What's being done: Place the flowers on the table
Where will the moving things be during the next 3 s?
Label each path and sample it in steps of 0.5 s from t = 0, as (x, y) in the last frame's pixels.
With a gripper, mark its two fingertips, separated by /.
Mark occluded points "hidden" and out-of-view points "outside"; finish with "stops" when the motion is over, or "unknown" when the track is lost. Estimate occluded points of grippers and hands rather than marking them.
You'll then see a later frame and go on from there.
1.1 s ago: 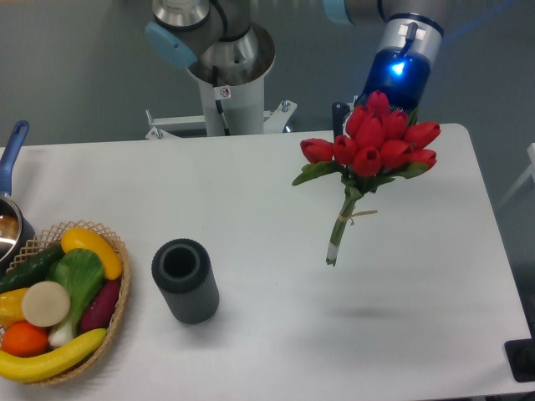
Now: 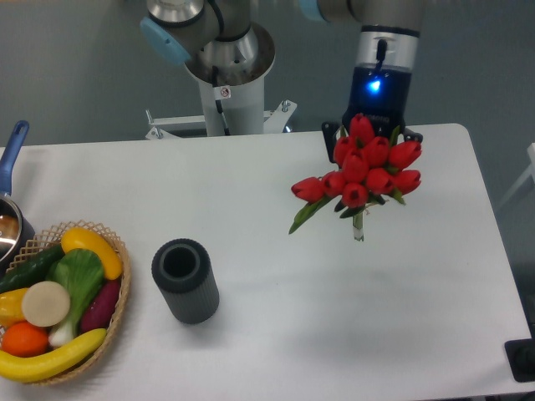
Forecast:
red tulip bouquet: (359, 174) (331, 204) (314, 229) (315, 243) (316, 251) (315, 258) (314, 266)
gripper: (375, 199)/(347, 194) (357, 209)/(332, 204) (336, 225)/(316, 218) (340, 235)/(324, 224) (330, 250)/(315, 238) (335, 257)/(302, 233) (360, 239)/(316, 222)

